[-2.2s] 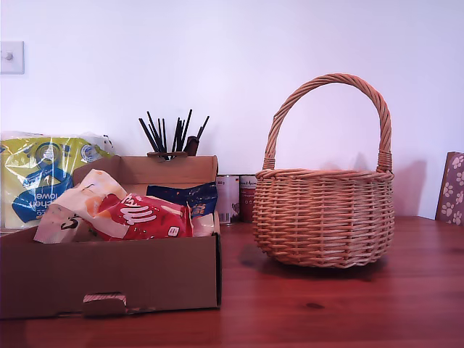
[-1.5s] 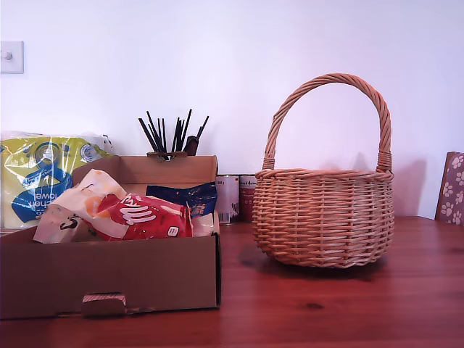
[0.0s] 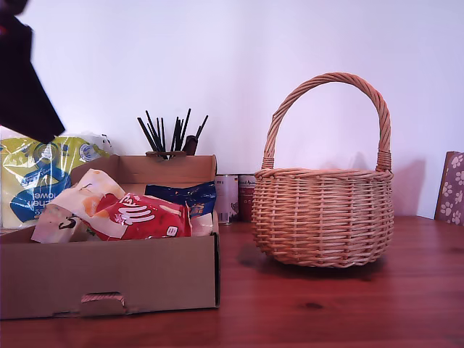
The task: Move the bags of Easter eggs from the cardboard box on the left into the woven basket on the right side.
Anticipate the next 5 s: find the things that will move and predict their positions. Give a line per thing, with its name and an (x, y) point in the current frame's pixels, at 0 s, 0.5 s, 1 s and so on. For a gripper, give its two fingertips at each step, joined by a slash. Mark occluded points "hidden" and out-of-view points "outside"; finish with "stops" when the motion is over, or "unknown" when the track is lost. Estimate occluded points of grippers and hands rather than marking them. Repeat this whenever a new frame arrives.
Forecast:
red and white bag of Easter eggs: (129, 211) (132, 210) (135, 208) (140, 206) (147, 208) (156, 193) (204, 85) (256, 100) (307, 151) (312, 148) (313, 168)
left gripper: (49, 141)/(62, 131) (73, 165)/(100, 147) (96, 188)/(139, 163) (120, 205)/(175, 174) (140, 231)/(192, 204) (166, 208)/(190, 196) (213, 91)/(230, 82) (259, 103)/(276, 96) (304, 154)/(320, 148) (312, 141)/(331, 132) (276, 106)/(288, 100)

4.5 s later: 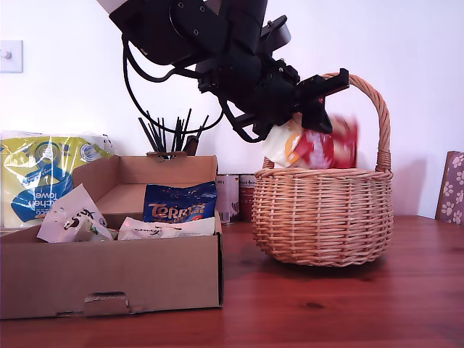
red and white bag of Easter eggs: (312, 148) (313, 168) (315, 189) (315, 193) stops
white bag of Easter eggs: (167, 240) (167, 240) (167, 240) (167, 240) (167, 240) (167, 240) (167, 240) (167, 240) (167, 228) (236, 155) (304, 81)
left gripper: (312, 141)/(331, 132) (276, 106)/(288, 100) (241, 72)/(246, 69) (149, 138)/(155, 135) (92, 156)/(110, 146) (94, 234)/(153, 208) (99, 265)/(166, 246) (104, 279)/(165, 261) (140, 239)/(161, 232) (211, 168)/(229, 161) (281, 97)/(297, 90)

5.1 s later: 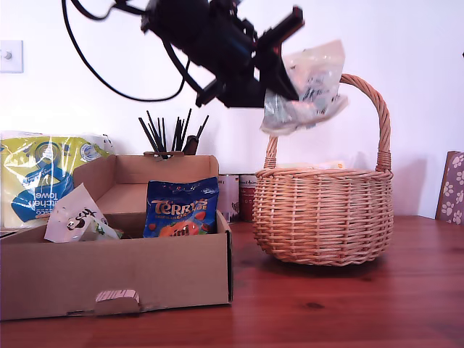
white bag of Easter eggs: (304, 91) (326, 140) (327, 155) hidden hidden hidden hidden hidden hidden hidden hidden
left gripper: (281, 107)/(297, 99) (302, 161)/(318, 154) (298, 173)/(316, 166) (295, 158)/(319, 151) (282, 149)/(296, 145) (232, 131)/(237, 129) (150, 121)/(155, 119) (161, 139)/(165, 137) (171, 158)/(175, 155) (172, 181)/(177, 179) (163, 208)/(172, 208)

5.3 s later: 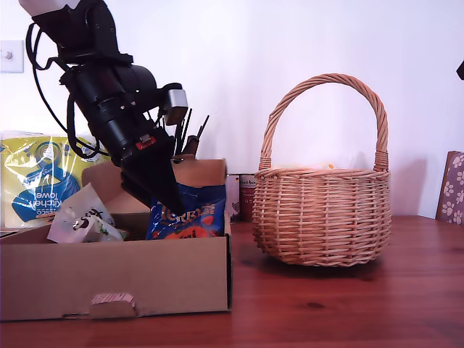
blue Terry's bag of Easter eggs: (186, 221) (189, 225) (188, 232) (183, 236) (179, 190) (267, 119) (327, 146) (326, 174) (330, 174) stops
left gripper: (168, 216)/(183, 215) (172, 220)/(193, 217) (170, 250)/(196, 253) (183, 248)/(196, 249) (181, 193)/(193, 193) (259, 119)/(274, 115) (316, 145)/(331, 141) (313, 180)/(331, 176) (300, 175)/(333, 170) (239, 69)/(264, 60) (178, 119)/(183, 117)

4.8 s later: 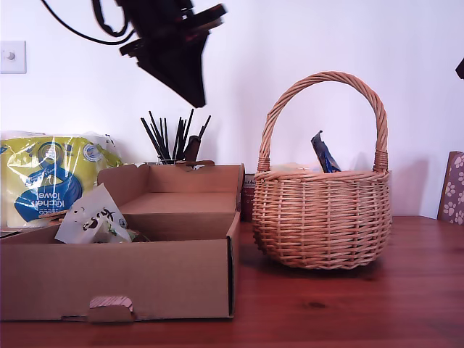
white and green bag of Easter eggs: (94, 226) (94, 226) (94, 226) (94, 227) (96, 230) (102, 227) (190, 137) (271, 91) (322, 105) (313, 164) (305, 177)
left gripper: (198, 107)/(204, 105) (147, 137)/(151, 135) (102, 165)/(107, 162) (131, 201)/(120, 235) (121, 222)/(111, 253) (118, 228)/(114, 245) (194, 130)/(193, 142) (272, 79)/(273, 90) (328, 95)/(328, 103) (325, 159)/(323, 167) (327, 167)/(325, 176)

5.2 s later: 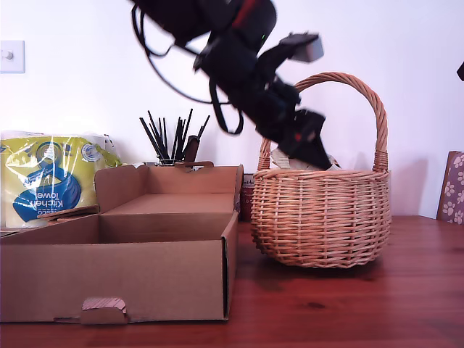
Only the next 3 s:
left gripper: (331, 159)/(329, 169) (299, 137)/(311, 135) (289, 96)/(295, 94) (183, 109)/(188, 107) (38, 96)/(42, 94) outside outside
right gripper: (457, 72)/(462, 80) (455, 69)/(459, 76) (431, 36)/(434, 43) (447, 80)/(450, 88) (451, 88)/(455, 96) outside outside

